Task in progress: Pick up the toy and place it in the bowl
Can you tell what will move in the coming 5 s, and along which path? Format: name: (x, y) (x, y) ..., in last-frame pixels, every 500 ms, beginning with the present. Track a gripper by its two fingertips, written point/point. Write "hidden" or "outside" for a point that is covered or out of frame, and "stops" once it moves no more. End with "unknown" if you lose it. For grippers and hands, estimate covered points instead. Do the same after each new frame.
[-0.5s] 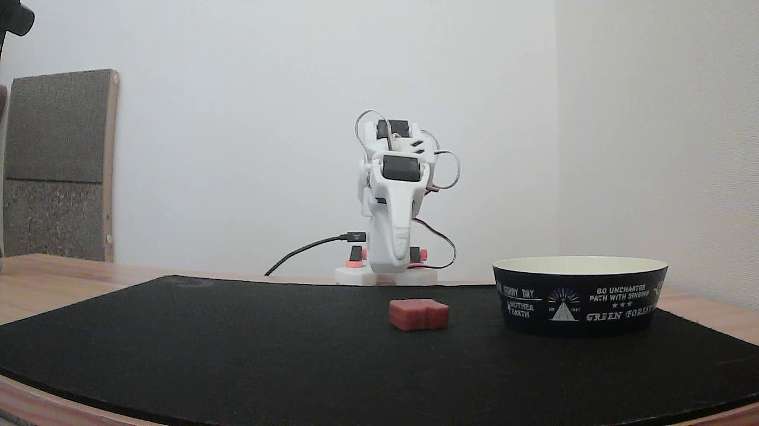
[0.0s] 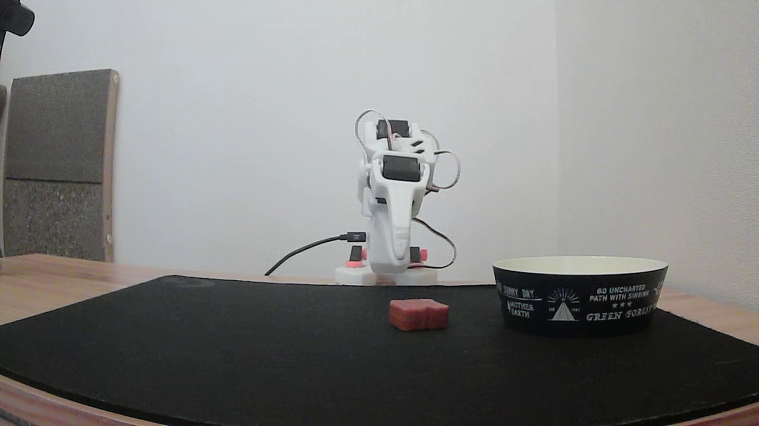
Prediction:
red toy block: (419, 314) (419, 314) (419, 314) (419, 314) (419, 314) (419, 314) (433, 286) (451, 252) (470, 217) hidden hidden
white robot gripper: (401, 260)/(400, 270) (405, 238)/(400, 269) (409, 215)/(400, 269) (413, 193)/(400, 269) (414, 198)/(400, 270) (419, 221)/(402, 252) (435, 224)/(421, 240) (455, 222)/(442, 231) (474, 221)/(464, 222) (578, 200)/(531, 248) (457, 199)/(439, 225)

